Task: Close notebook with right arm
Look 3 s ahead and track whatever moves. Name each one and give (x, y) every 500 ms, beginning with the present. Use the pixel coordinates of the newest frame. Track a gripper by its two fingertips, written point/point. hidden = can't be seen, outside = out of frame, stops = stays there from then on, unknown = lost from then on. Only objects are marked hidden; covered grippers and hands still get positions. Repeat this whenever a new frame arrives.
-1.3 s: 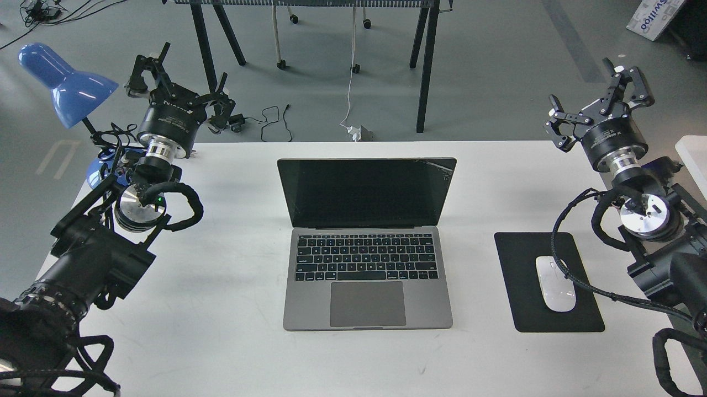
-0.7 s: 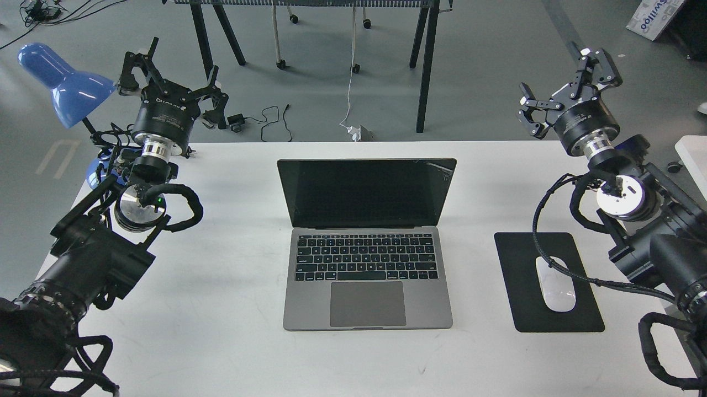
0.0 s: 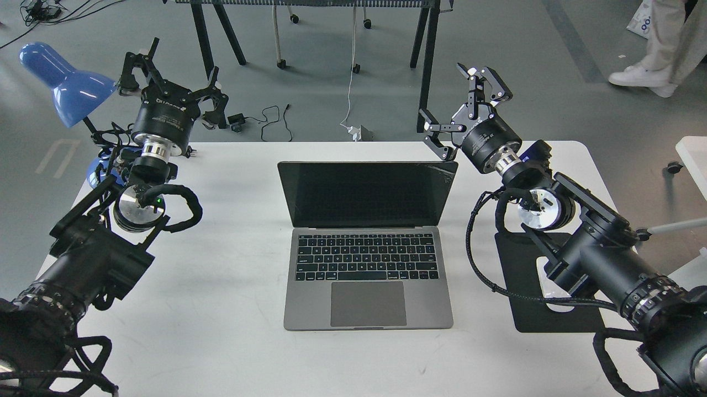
grey laptop: (367, 244) (367, 264) (368, 275) stops
robot's right gripper: (458, 63)/(423, 105) (461, 102)/(430, 145) (448, 152)/(424, 196) (426, 214)/(413, 257) (434, 232)/(425, 274) (437, 221)/(426, 263) (541, 69)/(498, 112)

